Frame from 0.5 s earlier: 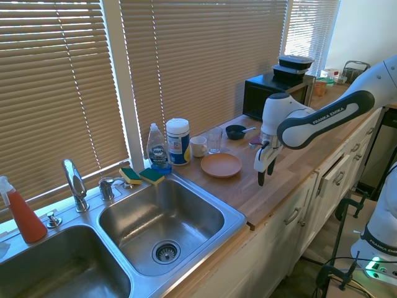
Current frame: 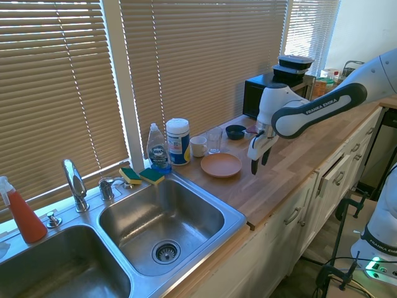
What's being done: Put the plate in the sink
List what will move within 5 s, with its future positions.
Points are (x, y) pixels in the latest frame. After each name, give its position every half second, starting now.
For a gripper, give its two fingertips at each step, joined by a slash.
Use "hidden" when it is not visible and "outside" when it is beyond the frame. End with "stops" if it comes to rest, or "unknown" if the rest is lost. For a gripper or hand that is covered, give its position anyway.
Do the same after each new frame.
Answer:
orange plate: (221, 165) (221, 165) (221, 165) (221, 165) (221, 165) (221, 165) (221, 166) (222, 168) (208, 180) (188, 197) (169, 216)
gripper: (264, 170)/(256, 180) (255, 154)/(245, 160) (240, 154)/(230, 157) (233, 160)/(224, 163) (233, 162)/(226, 164) (234, 163)/(230, 164) (232, 163)/(232, 163) (232, 165)/(232, 165) (224, 160)/(224, 160) (202, 175)/(202, 175) (180, 196)/(180, 196)

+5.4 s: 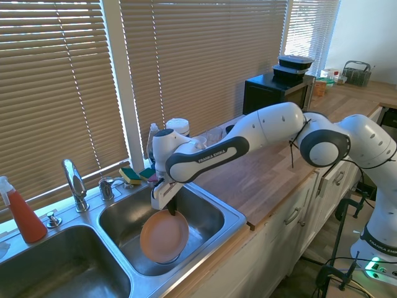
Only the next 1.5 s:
orange plate: (164, 236) (164, 238) (167, 241) (168, 243)
gripper: (174, 217)/(174, 217) (171, 219)/(171, 219) (171, 215)/(168, 219) (168, 194)/(159, 203)

